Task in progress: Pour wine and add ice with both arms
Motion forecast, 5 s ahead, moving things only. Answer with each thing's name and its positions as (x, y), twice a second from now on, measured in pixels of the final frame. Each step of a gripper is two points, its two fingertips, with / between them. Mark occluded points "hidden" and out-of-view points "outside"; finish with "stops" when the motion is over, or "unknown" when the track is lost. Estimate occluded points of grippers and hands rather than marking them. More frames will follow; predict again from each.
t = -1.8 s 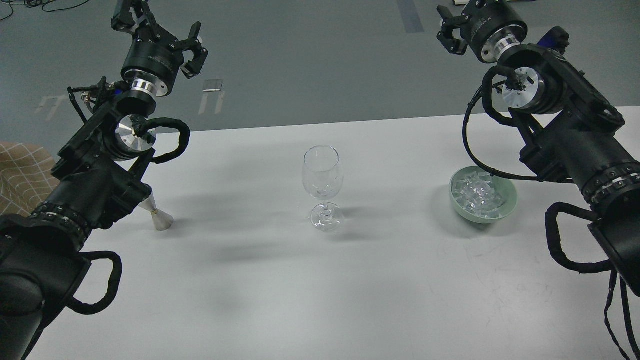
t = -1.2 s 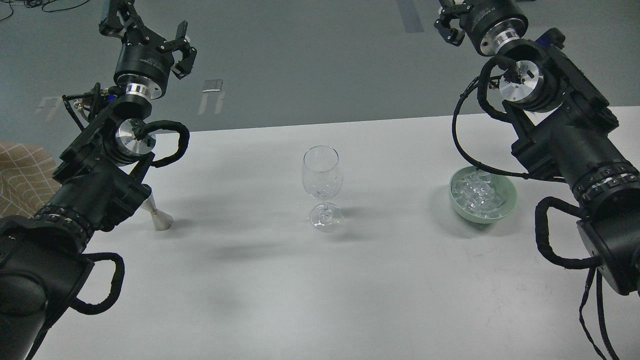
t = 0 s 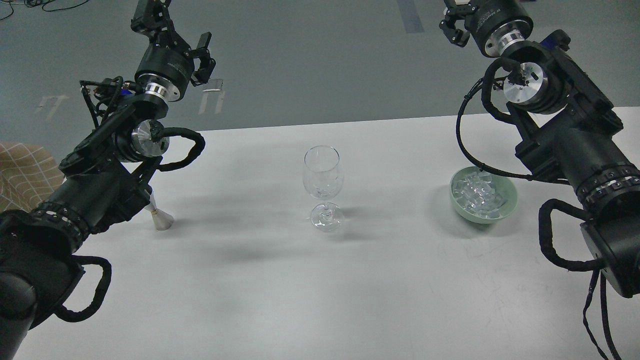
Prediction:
robot's left gripper: outside/(205, 31) outside/(198, 27) outside/(167, 8) outside outside/(68, 114) (28, 187)/(84, 196) (89, 221)/(128, 225) (90, 216)/(135, 222) (132, 220)/(170, 231) (131, 208)/(168, 217) (112, 217)/(149, 222)
robot's right gripper: outside outside outside outside outside/(480, 7) outside/(499, 10) outside/(500, 16) outside/(502, 28) outside/(503, 30) outside/(505, 34) outside/(506, 34)

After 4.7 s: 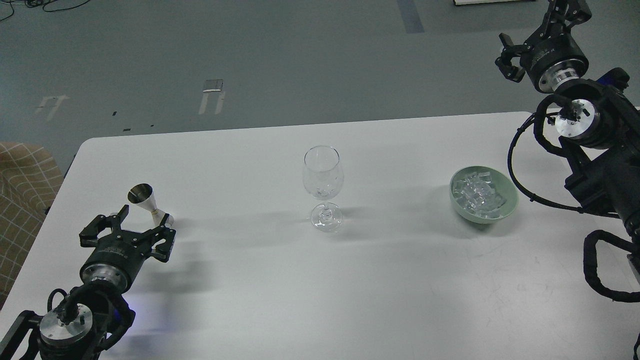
robot's left gripper: (123, 210)/(161, 217) (111, 213)/(148, 218) (115, 211)/(152, 217) (123, 209)/(157, 213) (125, 201)/(158, 206) (124, 202)/(156, 206) (126, 198)/(158, 203) (129, 197)/(161, 201) (132, 193)/(159, 197) stops

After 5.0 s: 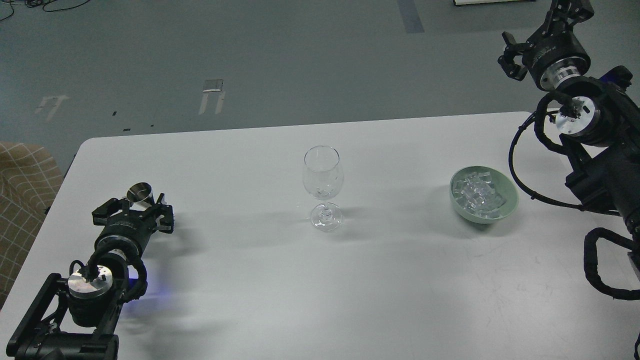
steel jigger: (150, 206) (150, 206) (152, 205) (153, 204) (151, 197) (150, 190) (153, 177) (181, 152) (202, 138) (245, 135) (265, 129)
robot's left gripper: (134, 193)/(159, 196) (137, 193)/(159, 196) (142, 193)/(163, 196) (143, 190)/(161, 192) (145, 192)/(158, 194) (147, 186)/(155, 187) (153, 172)/(159, 173) (185, 147)/(185, 147) (214, 135)/(214, 135) (253, 133)/(253, 133) (276, 127)/(276, 127)
robot's right gripper: outside/(508, 32) outside/(512, 32) outside/(513, 32) outside/(514, 32) outside/(513, 33) outside/(513, 35) outside/(516, 35) outside/(517, 29) outside/(520, 32) outside/(526, 31) outside/(532, 32)

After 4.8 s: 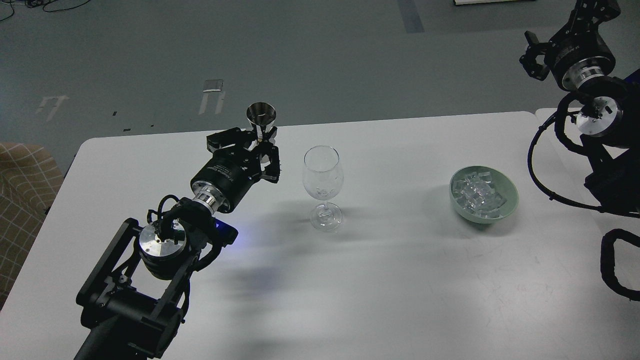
steel jigger: (260, 128) (272, 130) (277, 133) (275, 134) (278, 135) (281, 137) (282, 138) (284, 135) (285, 134) (285, 129) (286, 122)
robot's left gripper: (268, 127)/(268, 127) (280, 126)/(280, 126) (285, 129)/(285, 129) (281, 132)/(281, 132) (285, 130)/(285, 130) (289, 131)/(289, 131) (290, 130)/(290, 130) (290, 126)/(290, 126) (291, 127)/(291, 127) (291, 121)/(291, 121) (293, 114)/(293, 114)

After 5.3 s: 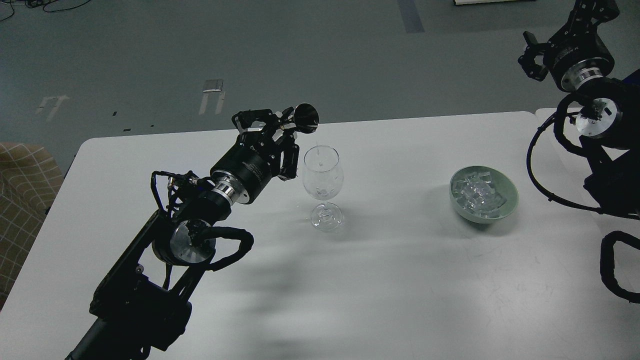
steel jigger: (287, 123) (284, 123) (281, 123) (281, 120) (294, 125) (291, 125) (286, 124) (296, 120) (295, 117) (294, 112) (292, 106)
robot's left gripper: (293, 114)/(293, 114) (292, 114)/(292, 114) (286, 114)/(286, 114) (285, 109)/(285, 109) (296, 113)/(296, 113) (288, 113)/(288, 113) (288, 111)/(288, 111) (300, 106)/(300, 106) (299, 106)/(299, 106) (300, 99)/(300, 99) (300, 91)/(300, 91)

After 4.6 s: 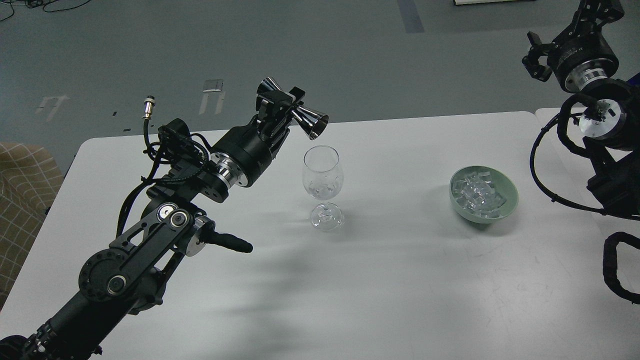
steel jigger: (294, 108) (291, 106) (287, 104) (264, 100) (214, 111) (164, 141) (146, 155) (145, 155) (152, 157) (158, 160) (157, 163)
robot's left gripper: (300, 96)/(300, 96) (297, 89)/(297, 89) (292, 86)/(292, 86) (283, 89)/(283, 89) (219, 98)/(219, 98) (169, 141)/(169, 141) (146, 150)/(146, 150) (149, 154)/(149, 154) (157, 155)/(157, 155) (155, 156)/(165, 158) (151, 156)/(166, 160)
robot's right gripper: outside/(534, 32) outside/(534, 30) outside/(534, 29) outside/(542, 27) outside/(546, 32) outside/(518, 43) outside/(537, 40) outside/(547, 41) outside/(543, 44) stops

